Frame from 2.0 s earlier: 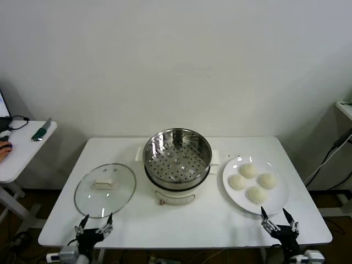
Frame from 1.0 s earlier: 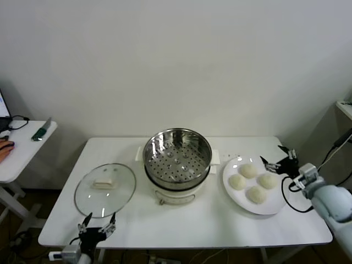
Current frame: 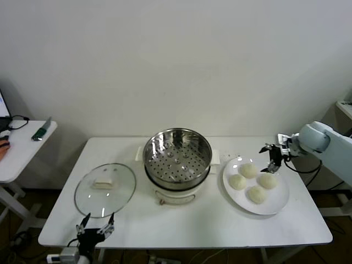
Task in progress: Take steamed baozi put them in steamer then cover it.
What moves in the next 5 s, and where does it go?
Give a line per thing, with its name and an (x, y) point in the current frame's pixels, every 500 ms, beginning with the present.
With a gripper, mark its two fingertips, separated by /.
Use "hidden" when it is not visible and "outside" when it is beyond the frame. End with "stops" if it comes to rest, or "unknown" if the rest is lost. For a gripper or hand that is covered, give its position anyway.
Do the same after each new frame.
white baozi: (248, 170) (248, 170) (248, 170) (248, 170) (248, 170) (245, 153) (217, 138) (192, 141) (179, 146) stops
robot's right gripper: (261, 154)/(262, 173) (255, 155)/(258, 171) (251, 160)/(255, 176) (251, 161)/(254, 177) (250, 164)/(253, 176) (245, 146)/(250, 159) (211, 128)/(223, 140) (184, 136)/(199, 144) (175, 141)/(189, 146) (173, 141)/(187, 147) (172, 139)/(189, 147)

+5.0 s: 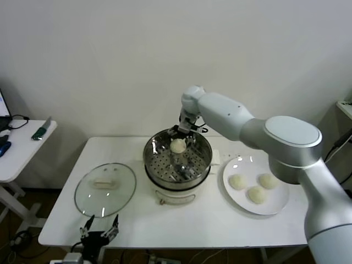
white baozi: (237, 182) (237, 182) (237, 182) (237, 182) (237, 182) (237, 182) (237, 182) (240, 170) (228, 141) (203, 142) (175, 150)
robot's right gripper: (172, 139)/(189, 147) (190, 123)/(206, 135) (235, 137)/(244, 155) (246, 160)/(251, 179) (241, 169)/(245, 187) (238, 174)/(241, 191) (238, 175)/(241, 190) (241, 166)/(244, 179) (230, 132)/(235, 146) (188, 129)/(194, 144) (167, 142)/(172, 156)

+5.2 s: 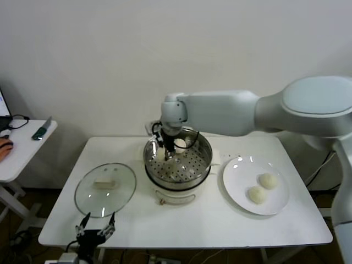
white baozi: (257, 194) (257, 194) (257, 194) (257, 194) (257, 194) (257, 194) (257, 194) (256, 194) (251, 175) (227, 146) (196, 150)
robot's right gripper: (163, 148)/(168, 161) (161, 152)/(167, 166) (162, 146)/(169, 164) (200, 132)/(207, 151) (249, 156)/(255, 176) (261, 175)/(267, 195) (260, 183)/(264, 202) (257, 187)/(260, 203) (252, 176)/(256, 190) (226, 131)/(236, 144) (185, 149)/(201, 155)

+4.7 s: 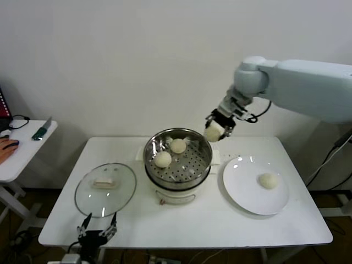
white baozi: (213, 134) (185, 161) (180, 173) (178, 174) stops
robot's right gripper: (206, 131)/(219, 142) (179, 160)/(195, 164) (174, 172)/(190, 175) (171, 174)/(188, 176) (169, 168)/(191, 172) (205, 138)/(223, 152) (259, 143)/(269, 162) (274, 162)/(282, 180) (270, 170)/(277, 187) (268, 173)/(274, 190) (269, 169)/(273, 184)

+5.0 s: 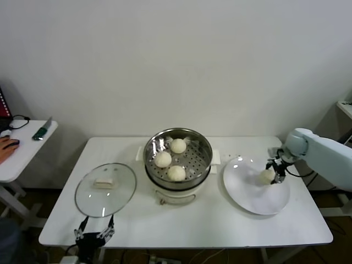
white baozi: (268, 177) (254, 146) (212, 136) (206, 145) (200, 153) (195, 160) stops
robot's left gripper: (88, 215)/(112, 213) (90, 213)/(114, 212) (91, 212)/(115, 211) (89, 213)/(113, 211) (89, 214)/(113, 212) (88, 213)/(112, 212) (90, 212)/(114, 211) (89, 205)/(113, 204) (87, 203)/(110, 201) (82, 198)/(106, 196) (66, 187)/(92, 191)
robot's right gripper: (269, 169)/(273, 184) (252, 139)/(257, 155) (211, 130)/(217, 147) (199, 143)/(204, 158) (198, 151)/(203, 167) (195, 148)/(200, 166) (193, 127)/(193, 146) (214, 103)/(202, 118) (253, 116)/(235, 126) (269, 158)/(249, 163) (273, 183)/(252, 185)

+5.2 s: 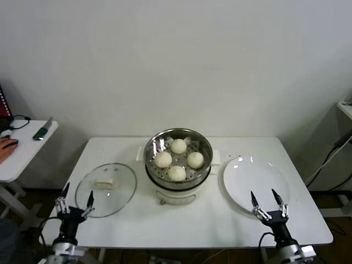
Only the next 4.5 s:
glass lid: (106, 190) (106, 190) (106, 190) (106, 190) (106, 190) (106, 190) (105, 189) (102, 181) (103, 165) (120, 156)
robot's left gripper: (68, 183)/(92, 190) (84, 185)/(97, 196) (90, 179)/(100, 190) (94, 173)/(102, 184) (97, 170)/(103, 181) (98, 171)/(102, 179) (101, 176)/(101, 177) (97, 168)/(97, 169) (90, 148)/(91, 150) (107, 138)/(108, 139)
robot's right gripper: (272, 190)/(251, 192) (273, 198)/(251, 200) (273, 200)/(251, 201) (274, 200)/(252, 201) (275, 201)/(253, 201) (275, 201)/(252, 201) (274, 199)/(251, 199) (276, 197)/(253, 197) (280, 196)/(256, 196) (281, 193)/(256, 193)

